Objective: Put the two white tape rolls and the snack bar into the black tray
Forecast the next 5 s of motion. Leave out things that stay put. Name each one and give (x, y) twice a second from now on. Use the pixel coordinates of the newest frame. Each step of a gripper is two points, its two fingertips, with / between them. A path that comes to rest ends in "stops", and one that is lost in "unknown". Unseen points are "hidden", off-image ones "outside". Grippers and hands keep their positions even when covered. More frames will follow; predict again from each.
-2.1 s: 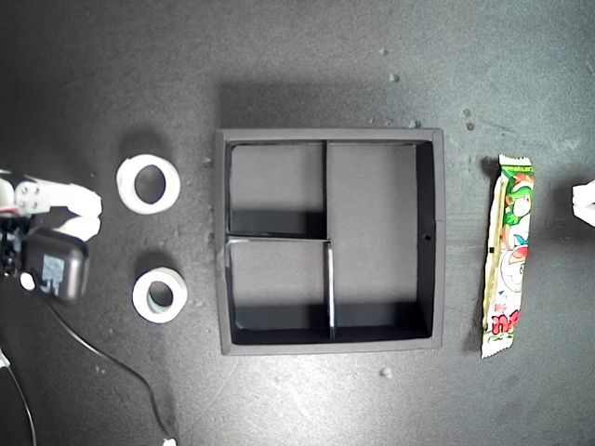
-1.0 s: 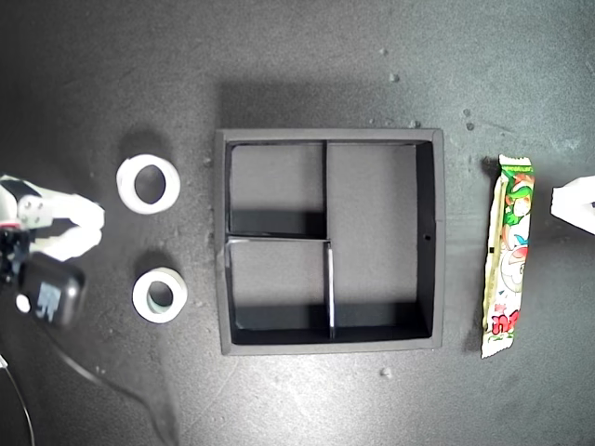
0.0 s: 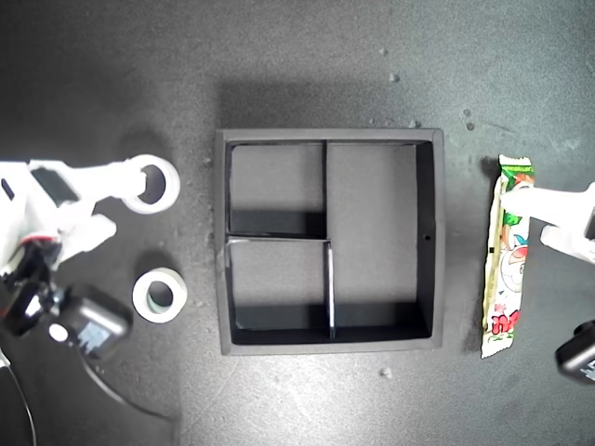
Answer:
thin white tape roll: (149, 184) (149, 184) (156, 185) (157, 185) (155, 184) (147, 181) (139, 178) (143, 176) (230, 193) (284, 189) (285, 184)
colourful wrapped snack bar: (508, 256) (508, 256) (508, 256) (508, 256) (508, 255) (513, 255) (517, 254) (513, 277) (407, 293) (385, 308) (374, 283)
left gripper: (144, 182)/(114, 227) (139, 170)/(110, 216) (149, 175)/(120, 221) (159, 179)/(127, 224) (165, 182)/(132, 225) (156, 182)/(129, 218) (147, 182)/(126, 212) (151, 183)/(134, 211) (235, 197)/(218, 224) (286, 195)/(269, 221) (286, 184)/(261, 220)
right gripper: (502, 200)/(542, 235) (487, 240)/(540, 273) (483, 258)/(533, 280) (482, 265)/(531, 282) (481, 266)/(531, 282) (483, 259)/(529, 278) (486, 252)/(528, 273) (476, 277)/(520, 295) (368, 297)/(414, 308) (353, 308)/(398, 318) (363, 300)/(413, 317)

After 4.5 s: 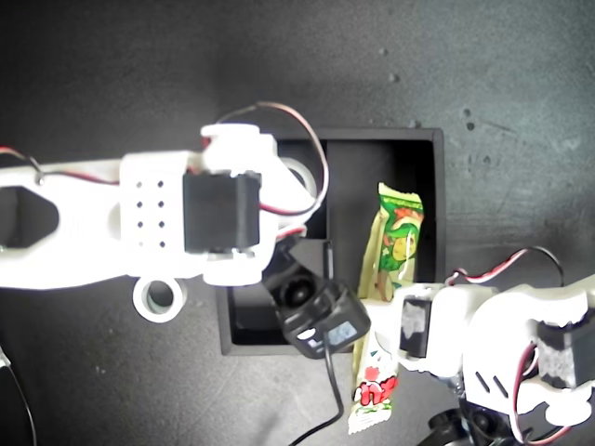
thick white tape roll: (160, 295) (160, 295) (160, 295) (160, 295) (160, 295) (160, 295) (161, 295) (161, 295) (197, 307) (263, 318) (270, 293)
colourful wrapped snack bar: (385, 308) (374, 283) (363, 258) (361, 253) stops
left gripper: (286, 195)/(269, 221) (286, 184)/(261, 220) (286, 173)/(253, 219) (165, 254)/(127, 294) (143, 321)/(109, 358) (164, 308)/(132, 345) (170, 300)/(143, 333) (168, 299)/(151, 323) (204, 311)/(189, 335) (272, 320)/(255, 348) (275, 288)/(250, 329)
right gripper: (353, 308)/(398, 318) (363, 300)/(413, 317) (372, 293)/(428, 315) (535, 265)/(578, 295) (580, 240)/(589, 263) (561, 229)/(563, 244) (561, 222)/(562, 239) (572, 217)/(573, 235) (583, 221)/(586, 239) stops

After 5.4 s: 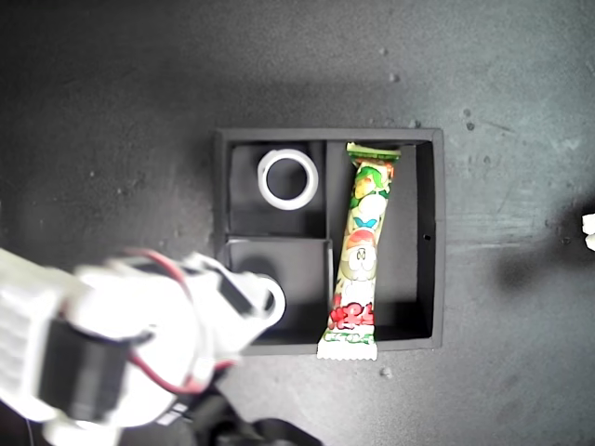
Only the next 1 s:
left gripper: (267, 296)/(240, 342) (192, 262)/(176, 297) (118, 228)/(112, 251)
right gripper: (583, 223)/(586, 242) (583, 215)/(586, 234) (584, 208)/(586, 226)

